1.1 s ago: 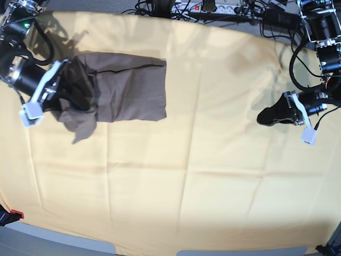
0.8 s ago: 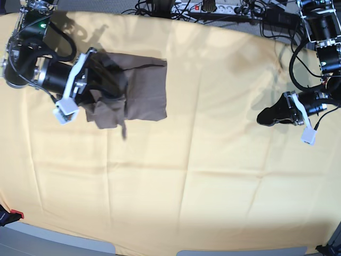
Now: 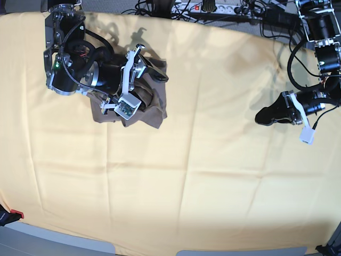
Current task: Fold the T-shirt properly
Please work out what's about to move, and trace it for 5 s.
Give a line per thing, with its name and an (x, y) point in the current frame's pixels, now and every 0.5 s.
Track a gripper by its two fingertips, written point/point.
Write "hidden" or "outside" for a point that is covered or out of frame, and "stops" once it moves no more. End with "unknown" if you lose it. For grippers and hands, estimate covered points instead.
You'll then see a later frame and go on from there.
brown T-shirt: (131, 91) (135, 92) (137, 93) (137, 92) (136, 86) stops
robot's left gripper: (258, 122)/(258, 122) (258, 122)/(258, 122) (258, 122)/(258, 122) (258, 122)/(258, 122) (258, 122)/(258, 122) (260, 122)/(260, 122) (187, 79)/(187, 79) (154, 67)/(156, 52) (137, 65)/(145, 48) (140, 63)/(142, 60) (142, 57)/(142, 56)
robot's right gripper: (167, 79)/(154, 100) (166, 88)/(151, 115) (144, 63)/(130, 88) (133, 71)/(116, 92) (148, 40)/(137, 63) (128, 61)/(117, 79) (86, 88)/(71, 101) (81, 85)/(67, 95) (80, 83)/(65, 93) stops

